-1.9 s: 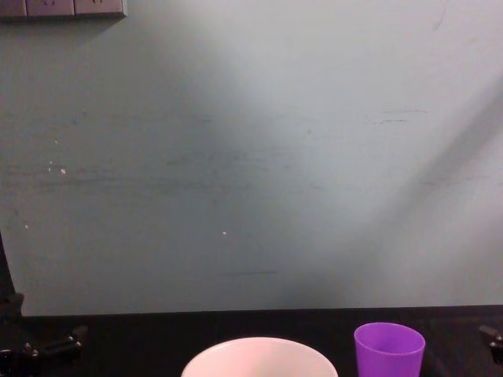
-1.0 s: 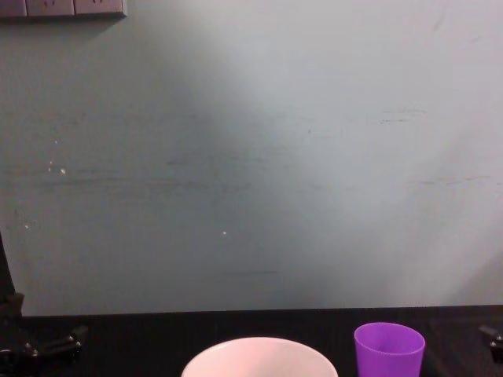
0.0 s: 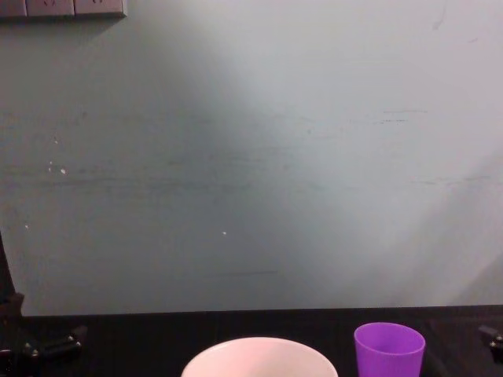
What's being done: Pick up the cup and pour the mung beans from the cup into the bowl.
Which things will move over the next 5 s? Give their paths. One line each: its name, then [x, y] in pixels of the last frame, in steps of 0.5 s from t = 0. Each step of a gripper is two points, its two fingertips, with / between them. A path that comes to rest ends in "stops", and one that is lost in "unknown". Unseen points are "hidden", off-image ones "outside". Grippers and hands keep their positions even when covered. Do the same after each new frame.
purple plastic cup: [388, 369] [388, 369] [388, 369] [388, 369] [388, 369] [388, 369] [388, 369] [388, 369] [389, 366] [392, 344] [396, 307]
right gripper: [481, 330]/[501, 314] [446, 359]/[484, 350] [421, 375]/[471, 367] [400, 375]/[455, 359] [371, 375]/[430, 355] [360, 374]/[421, 353] [350, 368]/[412, 348] [345, 364]/[408, 345] [349, 360]/[404, 342] [354, 337]/[403, 322] [356, 297]/[407, 286]

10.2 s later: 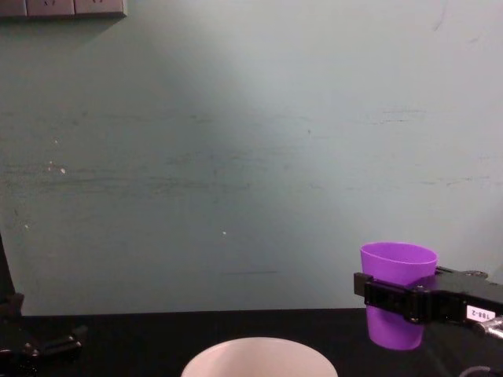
purple plastic cup: [397, 293] [394, 289] [372, 281] [346, 279] [325, 287] [312, 295] [305, 302] [301, 309] [295, 314] stops
right gripper: [356, 283]/[407, 273] [353, 281]/[404, 267] [332, 284]/[380, 255] [307, 295]/[350, 249] [292, 310]/[323, 250] [286, 326]/[300, 255] [285, 338]/[289, 264] [286, 348]/[283, 274] [285, 353]/[273, 283] [284, 355]/[267, 286] [286, 354]/[267, 283]

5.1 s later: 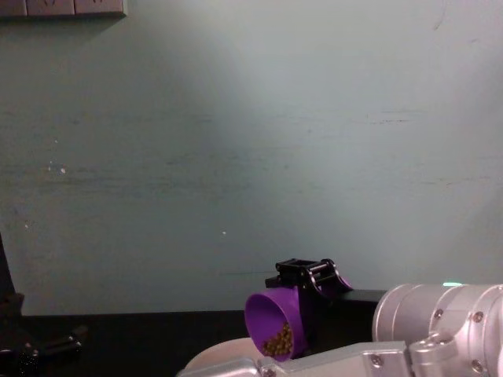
right gripper: [287, 353]/[267, 283] [286, 356]/[265, 287] [287, 356]/[265, 287] [288, 356]/[265, 286] [288, 355]/[265, 285] [289, 354]/[263, 286] [291, 354]/[264, 287] [295, 352]/[266, 284] [295, 347]/[265, 279] [295, 345]/[264, 279] [294, 343]/[261, 277]

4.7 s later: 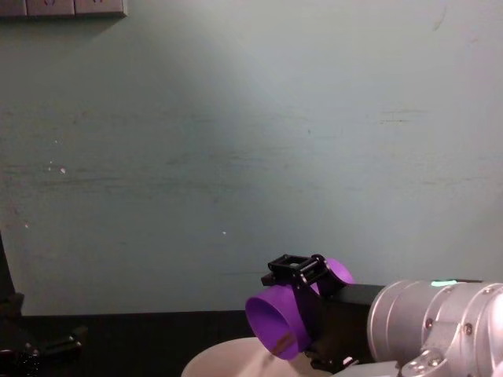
purple plastic cup: [296, 307] [294, 301] [292, 296] [304, 283] [336, 262] [372, 281] [392, 307] [395, 337] [395, 350] [396, 362] [398, 371]
right gripper: [296, 346]/[263, 280] [293, 341]/[260, 275] [291, 335]/[257, 270] [298, 321]/[277, 253] [317, 295]/[329, 221] [338, 296]/[376, 248] [352, 309]/[403, 281] [356, 332]/[407, 315] [352, 343]/[409, 326] [348, 354]/[410, 337] [349, 333]/[414, 317]

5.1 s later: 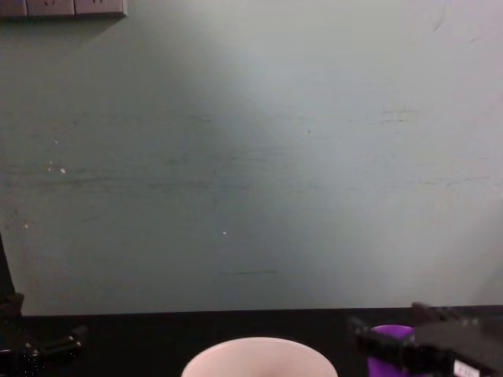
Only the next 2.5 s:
right gripper: [350, 324]/[415, 308] [407, 289]/[471, 276] [445, 294]/[500, 282] [457, 316]/[501, 303] stops

